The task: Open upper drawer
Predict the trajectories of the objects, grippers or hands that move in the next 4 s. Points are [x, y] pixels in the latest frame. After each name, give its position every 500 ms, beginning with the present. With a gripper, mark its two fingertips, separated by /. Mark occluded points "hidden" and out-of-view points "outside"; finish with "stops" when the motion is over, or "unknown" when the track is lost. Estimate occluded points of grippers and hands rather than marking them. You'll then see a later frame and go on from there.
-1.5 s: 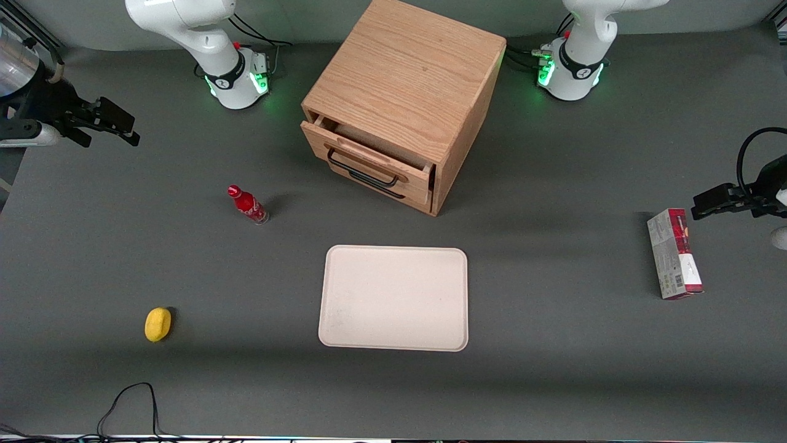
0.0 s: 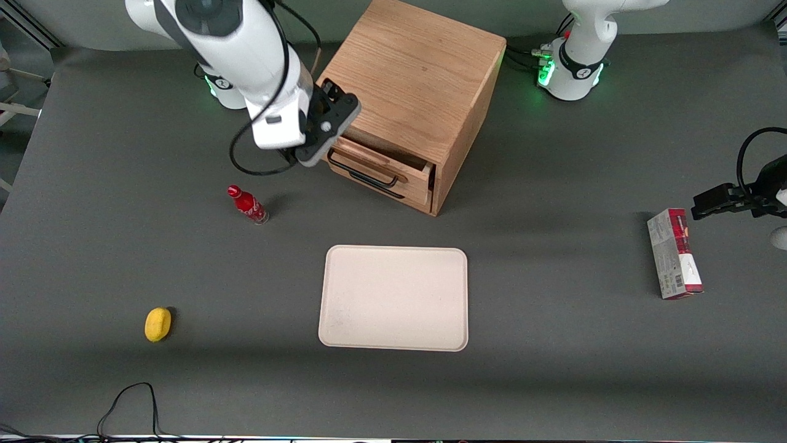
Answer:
wooden upper drawer with black handle: [385, 126] [385, 126] [385, 126] [376, 140] [356, 177] [350, 187] stops
gripper: [311, 157]/[341, 123] [338, 195]/[359, 161] [341, 201]/[361, 168] [334, 214]/[353, 181] [302, 262]/[324, 229] [298, 269]/[319, 235] [266, 263]/[293, 226] [129, 210]/[175, 195] [86, 149]/[133, 145]

